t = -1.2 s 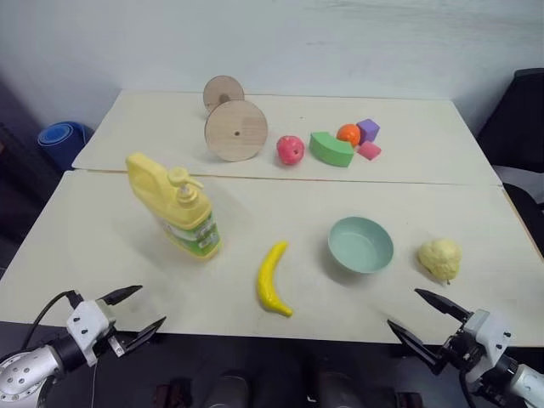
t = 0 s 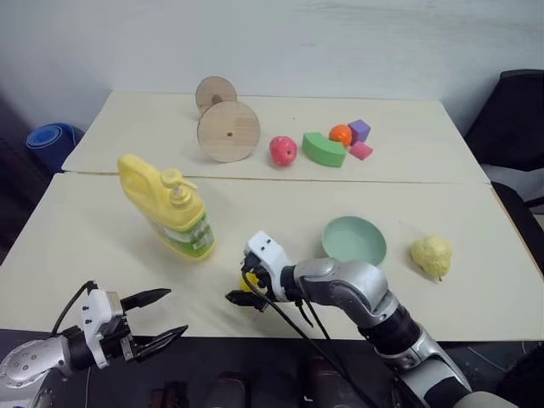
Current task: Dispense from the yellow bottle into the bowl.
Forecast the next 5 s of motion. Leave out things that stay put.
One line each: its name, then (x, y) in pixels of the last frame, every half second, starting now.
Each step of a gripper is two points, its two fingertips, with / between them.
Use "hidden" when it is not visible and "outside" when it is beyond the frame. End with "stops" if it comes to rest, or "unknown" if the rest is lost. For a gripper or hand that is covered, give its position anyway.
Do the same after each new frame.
yellow banana: (258, 275) (263, 267) (268, 260) (273, 253) (373, 201) (469, 239) (465, 255) stops
pale green bowl: (357, 243) (357, 243) (357, 243) (357, 243) (357, 243) (357, 243) (358, 243) (357, 242) (323, 229) (251, 201) (235, 192)
left gripper: (171, 291)/(188, 326) (172, 284)/(190, 319) (175, 281)/(193, 316) (178, 277)/(196, 313) (213, 261)/(229, 301) (229, 252)/(243, 293) (218, 254)/(232, 293) (209, 253)/(226, 291) (172, 221)/(192, 250) (146, 134)/(150, 140) (184, 141)/(186, 145)
right gripper: (241, 267)/(225, 296) (254, 268)/(240, 292) (267, 268)/(256, 286) (280, 268)/(272, 280) (383, 224)/(370, 238) (477, 244)/(459, 260) (432, 227)/(409, 252) (342, 247)/(327, 263) (316, 243)/(306, 252) (254, 221)/(249, 235) (237, 214)/(232, 228)

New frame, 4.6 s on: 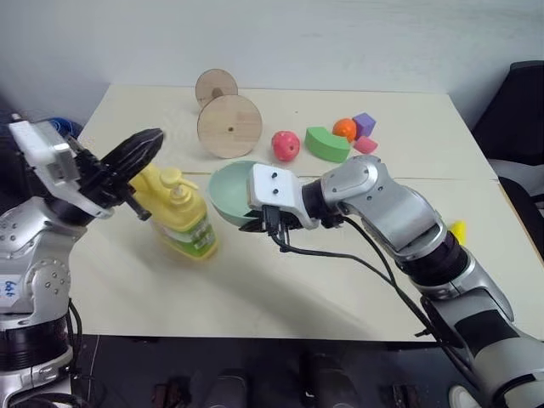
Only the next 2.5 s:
yellow banana: (465, 255) (465, 255) (465, 255) (460, 252) (455, 249) (453, 248)
pale green bowl: (241, 194) (234, 191) (234, 200) (263, 209) (292, 218) (303, 231)
yellow bottle pump head: (175, 178) (178, 178) (184, 181) (174, 182) (165, 182) (162, 183)
left gripper: (161, 130)/(163, 135) (190, 144)/(192, 148) (196, 150)/(199, 154) (181, 172)/(183, 176) (166, 195)/(167, 198) (160, 235)/(161, 238)
right gripper: (244, 215)/(239, 229) (235, 213)/(230, 228) (240, 221)/(235, 236) (265, 231)/(260, 243) (291, 240)/(286, 250) (301, 252)/(297, 260)

